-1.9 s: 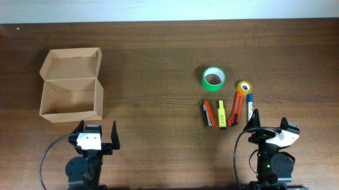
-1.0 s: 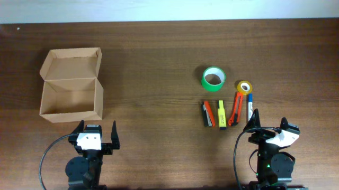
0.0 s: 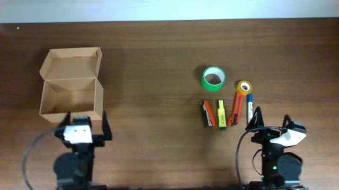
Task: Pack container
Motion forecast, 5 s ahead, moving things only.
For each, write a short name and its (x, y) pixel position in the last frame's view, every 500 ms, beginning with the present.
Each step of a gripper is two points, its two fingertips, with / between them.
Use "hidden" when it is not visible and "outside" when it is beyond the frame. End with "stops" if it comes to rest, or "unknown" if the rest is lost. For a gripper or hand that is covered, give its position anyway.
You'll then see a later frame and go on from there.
open cardboard box: (71, 85) (71, 85) (71, 85) (71, 85) (75, 88) (75, 88) (74, 90) (72, 96) (87, 48) (139, 57) (151, 66)
robot's left gripper: (70, 112)/(102, 110) (32, 31)/(71, 32) (58, 60)/(85, 60) (81, 89)/(105, 86) (100, 96)/(107, 95) (90, 92)/(109, 89) (86, 97)/(103, 96) (98, 107)/(98, 107) (114, 50)/(114, 50) (177, 66)/(177, 66) (179, 68)/(179, 68)
robot's right gripper: (259, 107)/(286, 115) (281, 47)/(318, 55) (260, 61)/(289, 67) (273, 68)/(298, 79) (273, 68)/(299, 78) (273, 68)/(299, 78) (273, 68)/(299, 78) (274, 68)/(300, 78) (274, 68)/(300, 78) (274, 70)/(300, 80) (272, 70)/(298, 80)

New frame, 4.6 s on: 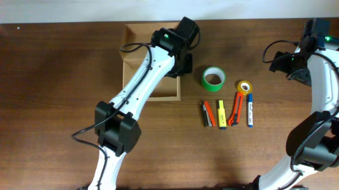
open cardboard box: (151, 62) (151, 66) (151, 70) stops
green tape roll: (213, 79) (213, 79) (213, 79) (213, 79) (213, 79) (213, 79) (213, 80) (214, 73) (211, 36) (166, 65) (157, 79)
robot's left gripper: (179, 71)/(179, 71) (177, 74)/(177, 74) (166, 72)/(182, 72) (84, 28)/(108, 22) (11, 95)/(37, 79) stops
robot's right gripper: (274, 70)/(300, 80) (272, 70)/(298, 80) (272, 70)/(298, 80) (280, 57)/(308, 66) (267, 41)/(297, 47) (224, 66)/(244, 67) (216, 80)/(232, 81) (221, 83)/(221, 83) (239, 27)/(239, 27) (176, 67)/(176, 67) (160, 80)/(160, 80)

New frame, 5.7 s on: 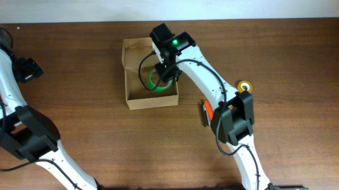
green tape roll: (160, 79) (163, 83) (162, 85) stops
robot's right gripper: (168, 75)/(169, 75) (170, 80)/(172, 79) (171, 73)/(175, 71) (279, 56)/(298, 59) (233, 78)/(245, 79) (234, 86)/(245, 87) (233, 88)/(245, 89) (239, 88)/(239, 88) (215, 33)/(215, 33) (159, 78)/(159, 78) (161, 79)/(161, 79)

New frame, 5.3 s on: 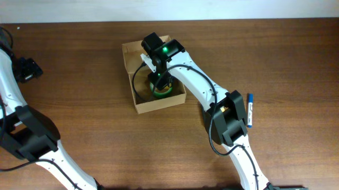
small yellow tape roll: (165, 84) (164, 87) (162, 89) (159, 90) stops
orange and black stapler: (208, 114) (208, 114) hidden (208, 114) (208, 114) (208, 114) (209, 104) (214, 75) (171, 59) (156, 80) (148, 84)
robot's right gripper: (161, 83)/(161, 83) (159, 86)/(159, 86) (156, 89)/(158, 87) (162, 78)/(168, 73) (244, 97)/(260, 97) (203, 118)/(218, 115) (201, 117)/(212, 116) (208, 87)/(211, 86) (176, 40)/(179, 41) (153, 78)/(156, 77) (148, 84)/(151, 83)

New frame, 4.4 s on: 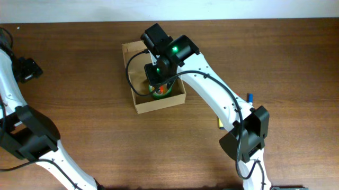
orange and black stapler: (158, 79) (150, 83) (146, 88) (145, 92) (143, 97) (141, 99) stops
yellow highlighter: (221, 115) (221, 115) (221, 115) (221, 115) (221, 115) (221, 115) (221, 115) (221, 115) (218, 99) (190, 68) (165, 76)
robot's right gripper: (154, 80)/(157, 79) (150, 85)/(153, 85) (142, 93)/(145, 92) (138, 99)/(144, 97) (138, 98)/(149, 94) (177, 56)/(177, 56) (230, 114)/(238, 115) (215, 117)/(226, 117) (218, 113)/(220, 112) (195, 53)/(197, 53) (158, 80)/(160, 80)

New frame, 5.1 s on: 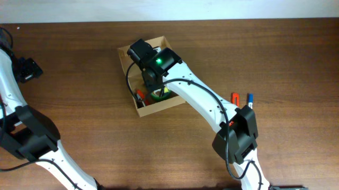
yellow highlighter: (160, 79) (149, 84) (137, 88) (139, 94) (138, 97) stops
orange utility knife: (235, 110) (235, 110) (235, 110) (235, 110) (235, 110) (235, 110) (235, 110) (235, 110) (235, 108) (219, 70) (179, 61)
robot's right gripper: (160, 80)/(161, 80) (146, 94)/(148, 94) (136, 91)/(138, 90) (139, 96)/(140, 95) (140, 95)/(148, 93) (171, 64)/(172, 64) (256, 103)/(263, 105) (230, 112)/(241, 113) (235, 112)/(236, 112) (242, 69)/(243, 69) (174, 66)/(175, 65)

